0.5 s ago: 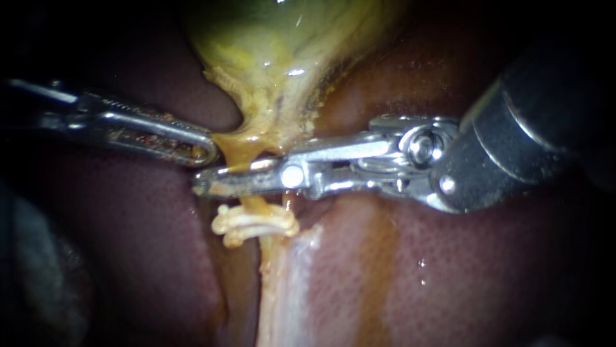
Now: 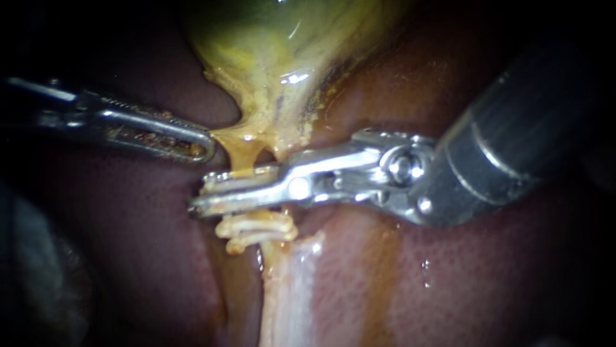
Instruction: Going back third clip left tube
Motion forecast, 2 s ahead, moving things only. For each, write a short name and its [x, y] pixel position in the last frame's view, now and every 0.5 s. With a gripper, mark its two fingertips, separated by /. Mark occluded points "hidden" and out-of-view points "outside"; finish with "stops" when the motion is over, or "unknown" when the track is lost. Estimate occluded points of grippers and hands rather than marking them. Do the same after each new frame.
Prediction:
white surgical clip: [239, 193] [243, 188] [241, 187] [243, 188] [253, 191]
left gripper: [214, 142]/[212, 154] [212, 142]/[210, 155] [211, 143]/[209, 155] [215, 143]/[213, 156] [230, 144]/[227, 157]
right gripper: [205, 179]/[190, 208] [255, 170]/[245, 219] [319, 174]/[318, 235] [370, 166]/[371, 231] [377, 164]/[379, 229]

